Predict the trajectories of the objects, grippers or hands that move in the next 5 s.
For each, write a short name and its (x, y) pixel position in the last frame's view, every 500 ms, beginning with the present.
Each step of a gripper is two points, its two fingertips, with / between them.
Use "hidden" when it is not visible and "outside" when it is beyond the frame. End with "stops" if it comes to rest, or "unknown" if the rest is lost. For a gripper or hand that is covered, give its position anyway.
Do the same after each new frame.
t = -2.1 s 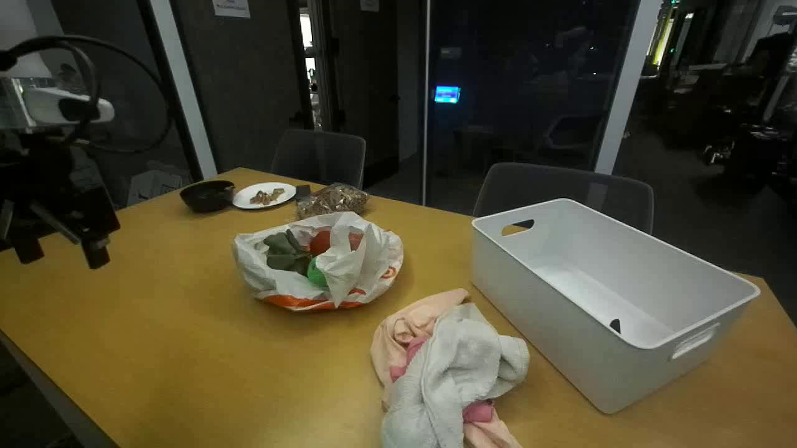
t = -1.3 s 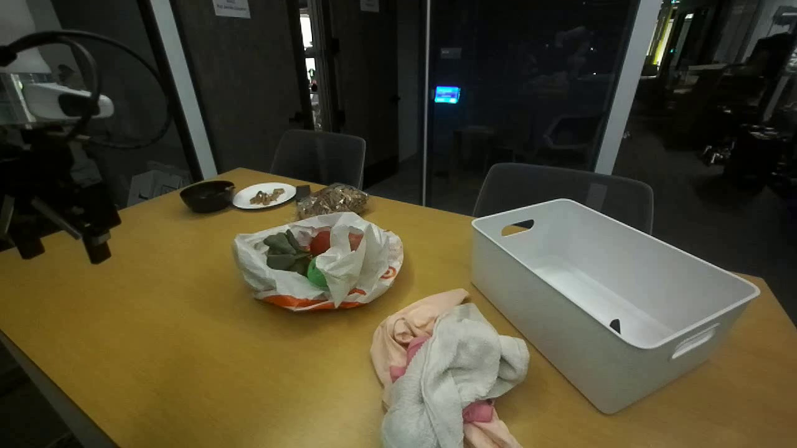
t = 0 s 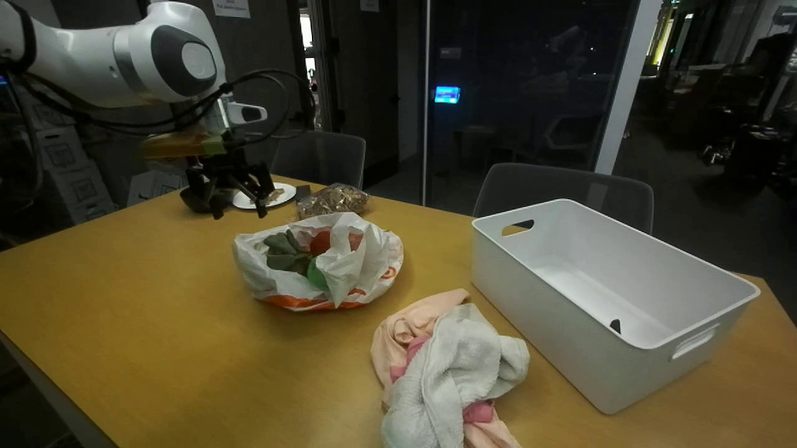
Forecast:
red plush radish with green leaves: (303, 249) (303, 249) (303, 249) (303, 249) (301, 249) (298, 250) (286, 242) (271, 231) (305, 266) (344, 302) (362, 335)
gripper: (263, 216)/(222, 218) (291, 231)/(253, 231) (317, 240)/(281, 237) (331, 243)/(297, 240) (337, 250)/(314, 246) (328, 249)/(322, 248) (312, 219)/(308, 217) (298, 214)/(294, 212) (335, 257)/(332, 254) (370, 285)/(361, 278) (347, 246)/(321, 235)

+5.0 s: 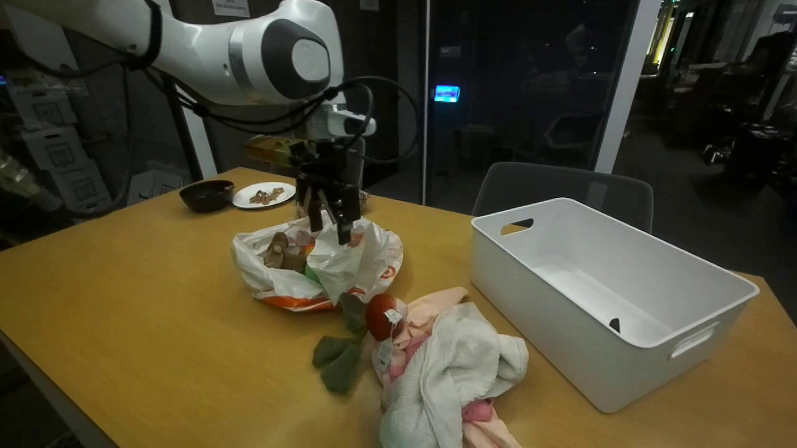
gripper: (347, 246)/(321, 235) (282, 228)/(255, 214) (308, 259)/(283, 242) (312, 271)/(289, 253) (316, 267)/(291, 255) (304, 265)/(278, 253) (309, 277)/(284, 262) (335, 278)/(311, 265) (345, 276)/(321, 263) (354, 258)/(330, 251) (321, 242)/(293, 237)

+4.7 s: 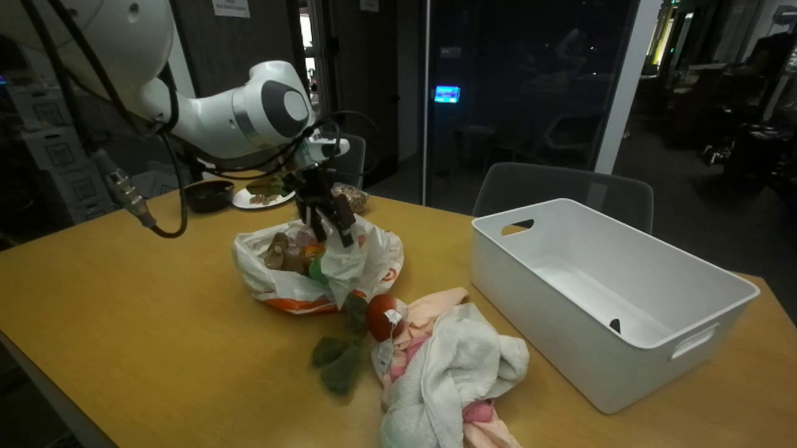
green ball: (323, 270) (323, 270) (323, 270) (322, 270) (322, 270) (318, 265) (318, 248) (361, 265) (412, 280) (443, 259) hidden
gripper: (350, 247)/(325, 243) (301, 243)/(269, 236) (311, 270)/(278, 258) (333, 277)/(302, 264) (336, 281)/(307, 269) (332, 276)/(307, 264) (321, 253)/(296, 239) (363, 277)/(345, 257) (403, 292)/(386, 264) (363, 277)/(339, 259) (334, 243)/(305, 235)

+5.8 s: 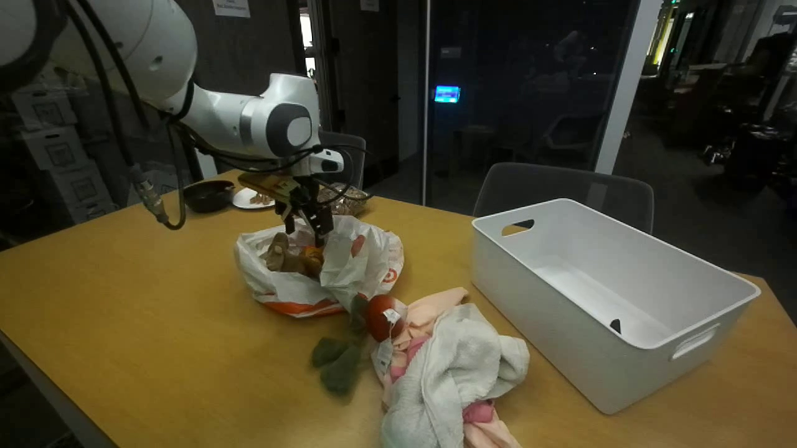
orange toy fruit: hidden (331, 256) (331, 258) (333, 258) (335, 258) (338, 255) (313, 249) (323, 240) (368, 255) (418, 276) (438, 287)
gripper: (320, 247)/(292, 235) (341, 260)/(314, 247) (326, 265)/(298, 252) (343, 261)/(315, 249) (352, 261)/(324, 252) (351, 261)/(328, 254) (324, 255)/(300, 245) (329, 240)/(306, 227) (368, 259)/(348, 246) (433, 287)/(414, 276) (441, 283)/(425, 278)

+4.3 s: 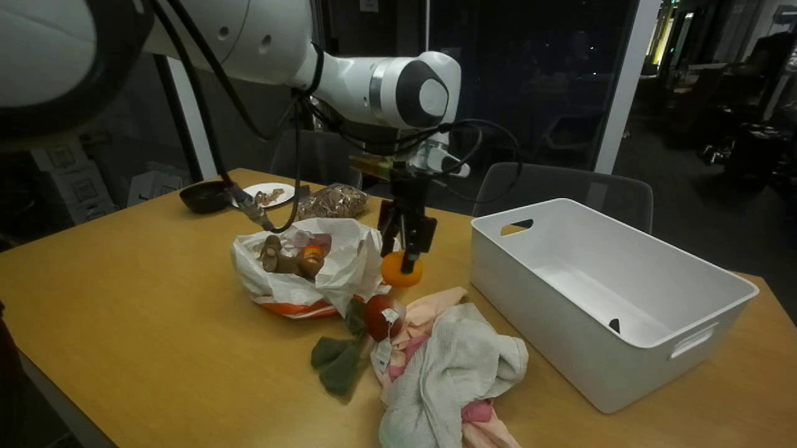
orange toy fruit: (401, 269) (437, 284) (437, 290) (434, 295) (426, 290) (422, 278) stops
gripper: (407, 275)/(388, 262) (442, 289)/(425, 282) (432, 274)/(416, 269) (377, 247)/(355, 242) (332, 234)/(304, 230) (309, 230)/(275, 225) (278, 234)/(241, 230) (308, 243)/(273, 240) (321, 266)/(288, 259) (316, 275)/(283, 266) (304, 284)/(285, 278)

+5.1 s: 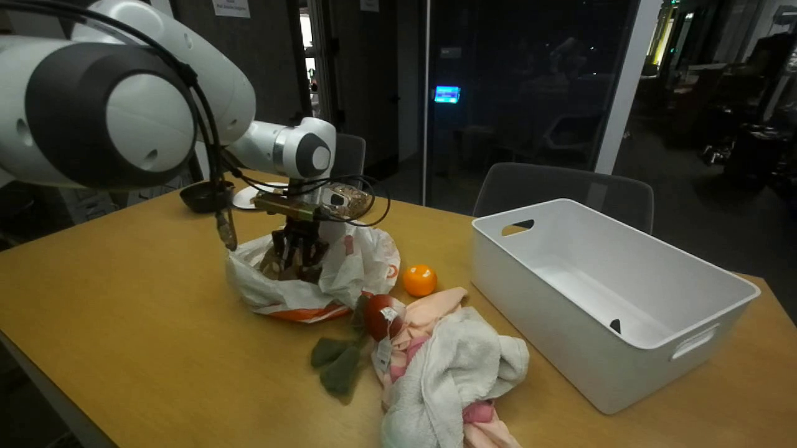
red plush radish with green leaves: (362, 335) (362, 335) (362, 335) (361, 336) (362, 337) (374, 342) (386, 346) (370, 348) stops
brown plush animal: (291, 269) (290, 260) (279, 238) (258, 230) (296, 243) (342, 274) (385, 298) (369, 315) stops
gripper: (302, 282)/(288, 278) (298, 263)/(294, 262) (288, 230)/(285, 230) (249, 223)/(245, 222) (300, 236)/(297, 235) (338, 273)/(336, 271) (398, 284)/(394, 281) (414, 267)/(397, 261) (359, 226)/(335, 226) (301, 224)/(269, 226) (298, 233)/(264, 236)

